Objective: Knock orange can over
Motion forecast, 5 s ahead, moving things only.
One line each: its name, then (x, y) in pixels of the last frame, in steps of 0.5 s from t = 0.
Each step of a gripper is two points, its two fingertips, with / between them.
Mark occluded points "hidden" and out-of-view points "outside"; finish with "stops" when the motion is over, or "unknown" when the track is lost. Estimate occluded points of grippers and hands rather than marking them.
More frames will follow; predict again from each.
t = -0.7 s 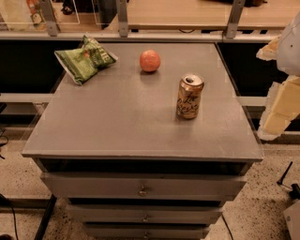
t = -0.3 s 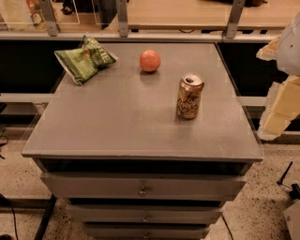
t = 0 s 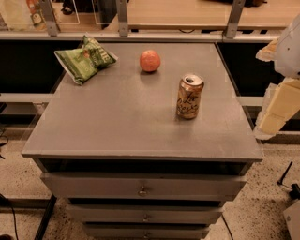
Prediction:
robot gripper: (262, 135)/(257, 56) (247, 139)/(250, 65) (241, 141)/(247, 67) (237, 133)/(250, 64) (231, 124)/(249, 62) (222, 118)/(244, 63) (210, 117)/(232, 68) (198, 116)/(221, 73) (186, 115)/(209, 74) (176, 111)/(198, 75) (171, 103)/(188, 81)

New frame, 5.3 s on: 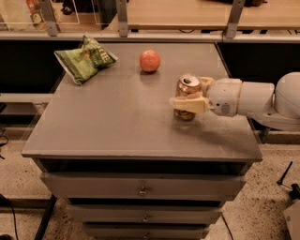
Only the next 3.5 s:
orange La Croix can: (187, 97) (190, 92) (194, 80) (199, 91) (208, 108) (219, 111) (224, 113) (218, 115)
robot gripper: (172, 103)/(189, 81) (175, 99)/(189, 76) (180, 91)/(187, 69) (186, 104)/(191, 82) (201, 125)/(202, 103) (213, 129)/(213, 107) (219, 131)/(217, 109) (221, 141)/(216, 101)

